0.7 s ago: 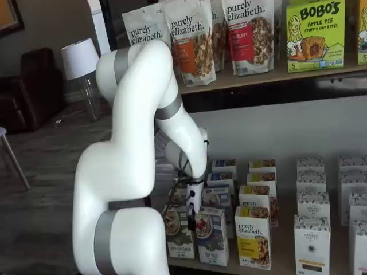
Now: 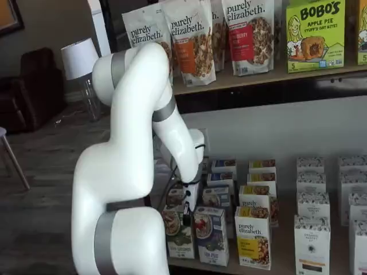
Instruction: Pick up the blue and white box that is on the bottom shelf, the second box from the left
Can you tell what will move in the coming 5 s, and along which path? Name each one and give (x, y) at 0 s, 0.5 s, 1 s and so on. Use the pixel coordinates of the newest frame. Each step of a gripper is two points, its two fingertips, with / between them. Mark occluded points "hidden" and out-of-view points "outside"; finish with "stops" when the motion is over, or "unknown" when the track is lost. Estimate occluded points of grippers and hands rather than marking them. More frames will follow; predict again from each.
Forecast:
gripper: (187, 224)/(192, 205) (189, 222)/(194, 202) (192, 221)/(197, 201) (194, 221)/(199, 201) (197, 220)/(201, 201) (199, 221)/(204, 202) (204, 221)/(208, 203) (205, 223)/(209, 205) (205, 227)/(209, 209) (206, 229)/(209, 212) (206, 229)/(209, 215)

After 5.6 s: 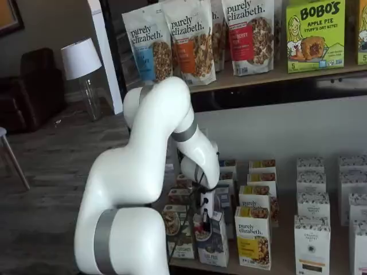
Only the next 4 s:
blue and white cereal box: (211, 238) (209, 239) (208, 240) (204, 242) (201, 243) (198, 241) (196, 234) (192, 226) (188, 222)
gripper: (207, 227)/(209, 218) (207, 228)/(209, 218) (204, 229)/(206, 220) (200, 232)/(202, 222) (195, 233)/(198, 222) (193, 229)/(196, 219) (191, 223)/(194, 212) (187, 213)/(190, 202) (181, 209)/(185, 198)

